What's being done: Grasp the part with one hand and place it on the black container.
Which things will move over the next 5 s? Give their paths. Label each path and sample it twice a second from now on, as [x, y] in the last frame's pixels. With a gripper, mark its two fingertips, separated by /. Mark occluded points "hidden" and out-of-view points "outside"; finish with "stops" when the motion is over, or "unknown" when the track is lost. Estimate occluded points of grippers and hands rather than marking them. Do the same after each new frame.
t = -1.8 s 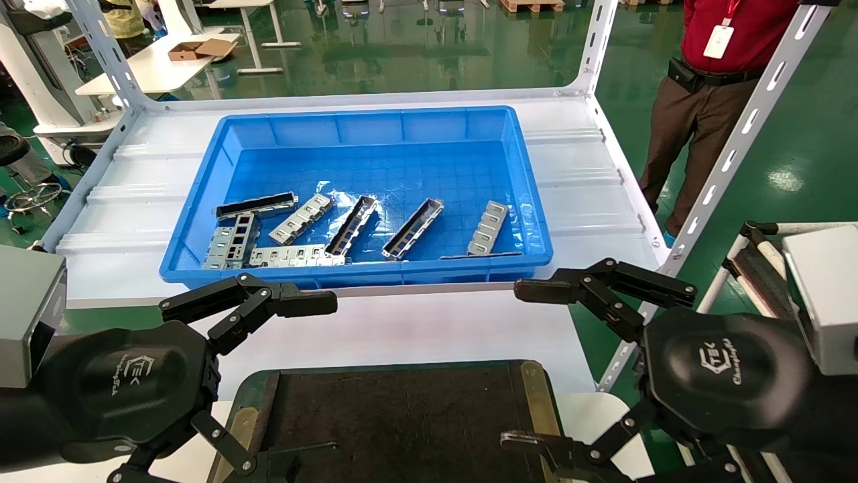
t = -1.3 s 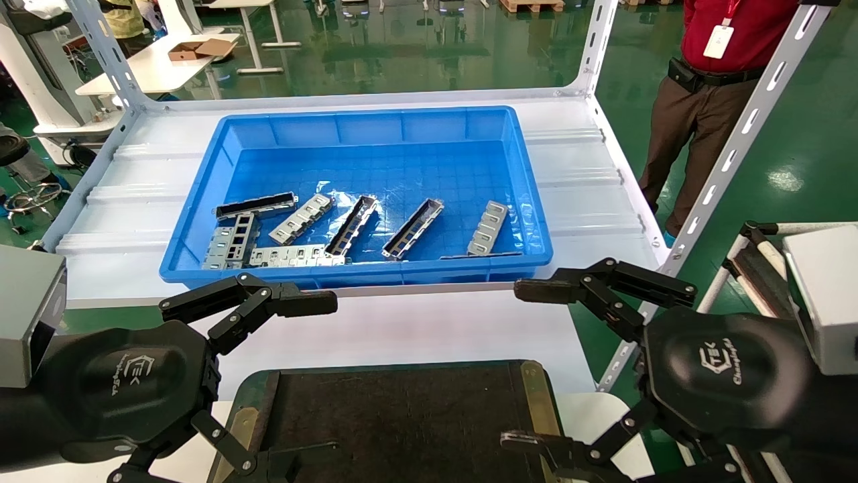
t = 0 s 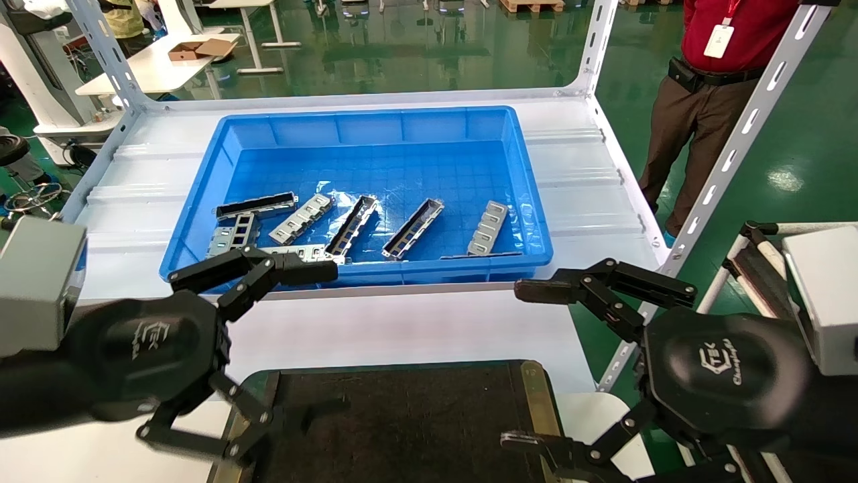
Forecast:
long metal bracket: [413, 229] [413, 229] [413, 229] [413, 229] [413, 229] [413, 229] [413, 229] [413, 228] [412, 220] [406, 187] [414, 163]
robot's left gripper: [339, 377]/[329, 276] [384, 268]/[360, 202] [435, 207]/[404, 160] [454, 192]/[421, 155] [447, 205]/[412, 171] [436, 216]/[401, 186] [435, 225]/[401, 197] [429, 229]/[402, 208] [422, 222]/[409, 213] [419, 200]/[410, 194] [422, 152]/[412, 147]
robot's right gripper: [557, 427]/[559, 311] [557, 427]/[559, 311] [557, 427]/[559, 311] [557, 427]/[559, 311] [557, 427]/[559, 311] [557, 427]/[559, 311] [555, 423]/[557, 313] [544, 404]/[547, 325] [536, 378]/[537, 345] [535, 365]/[535, 357] [535, 364]/[535, 358]

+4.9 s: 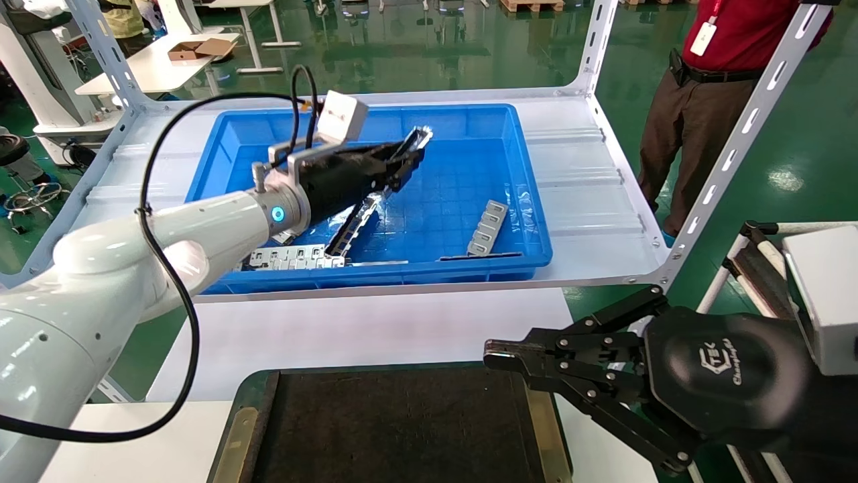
long metal bracket: [401, 161] [465, 172] [473, 250] [478, 360] [447, 430] [416, 414] [414, 409] [411, 405] [409, 410] [408, 417] [408, 422]
robot's left gripper: [417, 158]/[407, 152] [465, 163]/[456, 156] [483, 238]/[476, 228] [488, 355]/[480, 342] [457, 417]/[448, 409] [426, 395]/[416, 392] [419, 382]/[409, 382] [416, 390]/[406, 391] [414, 400]/[404, 401] [413, 406]/[402, 408] [410, 410]/[400, 412]

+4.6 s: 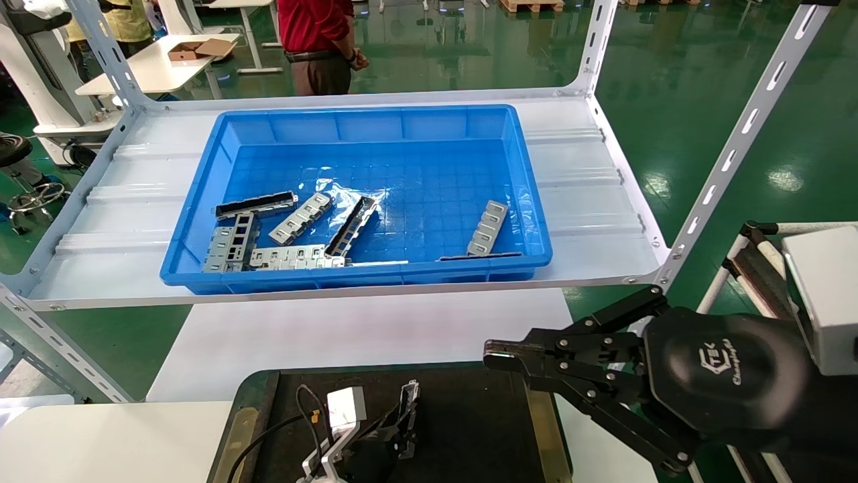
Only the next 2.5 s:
robot's left gripper: [412, 408]/[402, 409] [411, 410]/[400, 411] [415, 399]/[400, 400] [412, 388]/[382, 386] [394, 410]/[357, 394] [369, 443]/[335, 410]
robot's right gripper: [535, 364]/[535, 358] [535, 364]/[535, 358] [535, 374]/[536, 349] [541, 397]/[544, 330] [552, 420]/[555, 315] [557, 427]/[559, 311]

